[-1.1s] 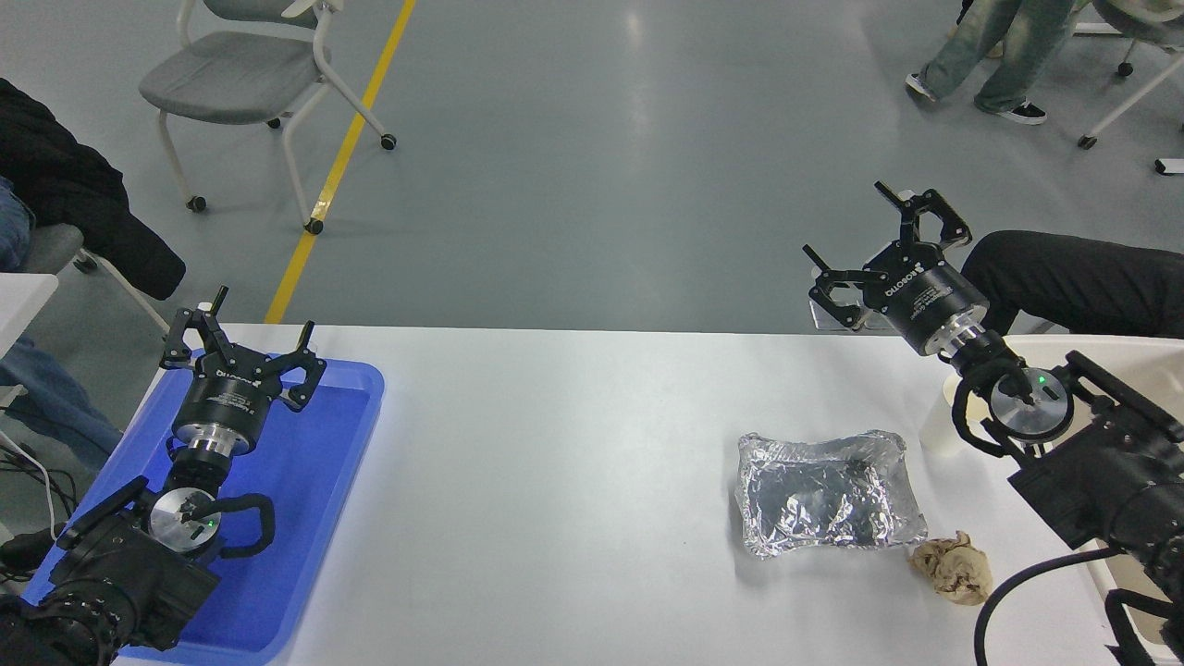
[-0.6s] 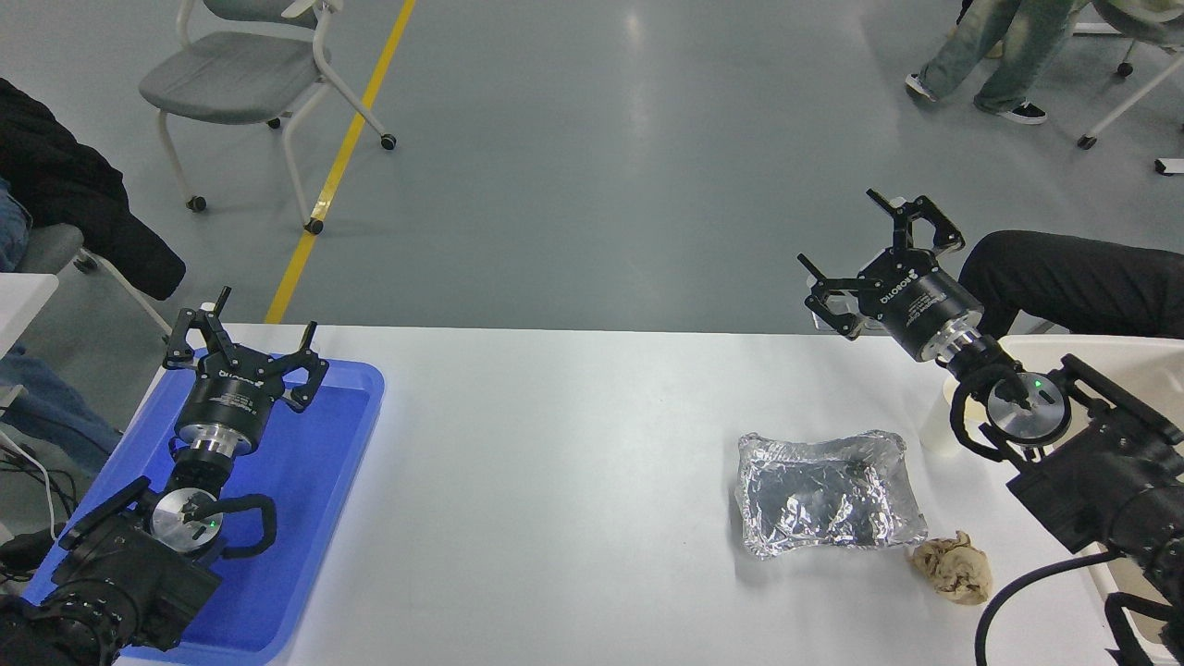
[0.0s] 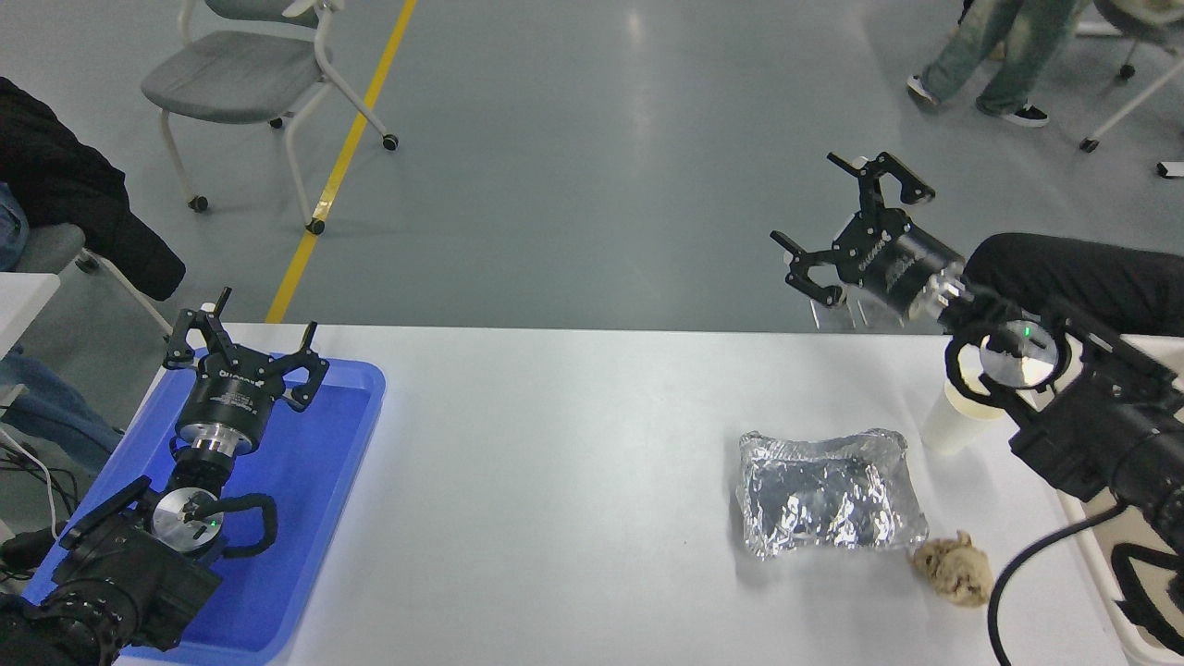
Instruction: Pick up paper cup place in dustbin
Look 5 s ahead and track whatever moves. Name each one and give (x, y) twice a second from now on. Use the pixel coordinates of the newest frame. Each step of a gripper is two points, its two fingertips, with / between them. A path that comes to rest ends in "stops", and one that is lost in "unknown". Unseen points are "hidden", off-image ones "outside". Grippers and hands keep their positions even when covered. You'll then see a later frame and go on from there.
white paper cup: (962, 414) (962, 414) (962, 414) (962, 414) (962, 414) (962, 414) (962, 414) (962, 414) (962, 414) (962, 416) (983, 368)
robot's right gripper: (823, 158)/(774, 231) (785, 209)/(801, 284) (814, 335)/(886, 355) (921, 417)/(1017, 399) (923, 446)/(1033, 431) (970, 363)/(1076, 347) (991, 341)/(1082, 336) (984, 382)/(1067, 384) (977, 402)/(1043, 409) (1001, 413)/(1001, 413) (997, 387)/(997, 387)

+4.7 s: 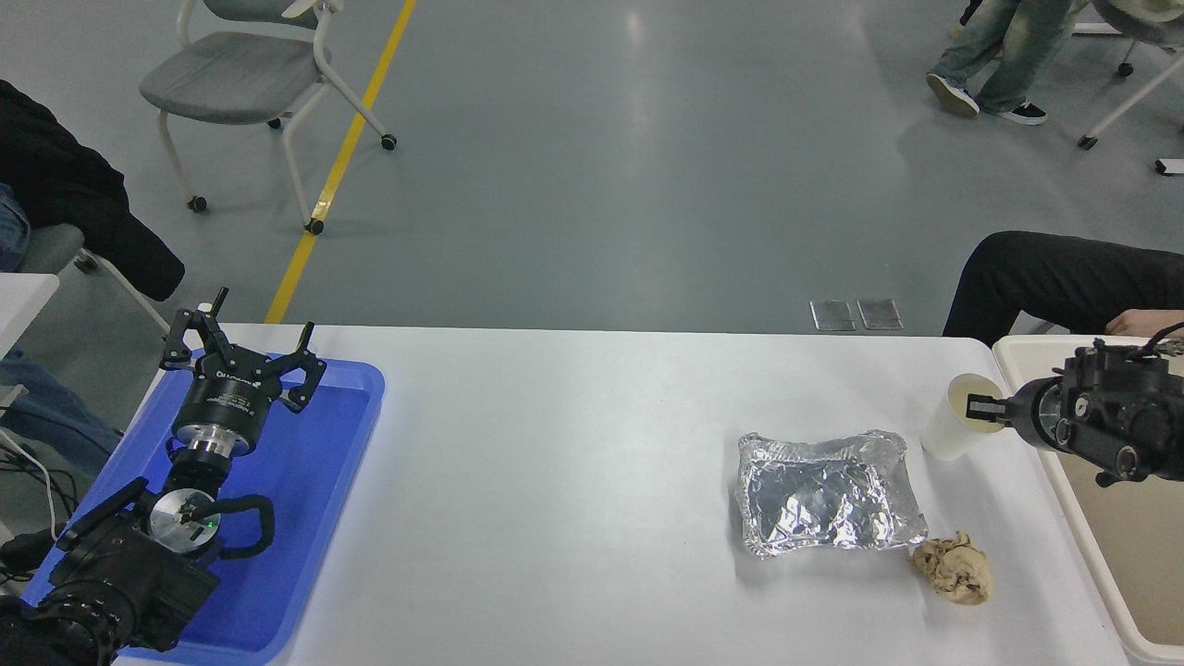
white paper cup: (962, 416) (995, 340) (1042, 273) (1082, 240) hidden (1160, 450) (1144, 467) hidden hidden hidden hidden
robot's right gripper: (1000, 414)/(1000, 414) (1014, 346)/(1014, 346) (1082, 238)/(1082, 238) outside outside outside (1180, 476)/outside (1119, 447)/outside (1040, 332)/(1128, 340) (864, 369)/(946, 352) (815, 406)/(908, 387)

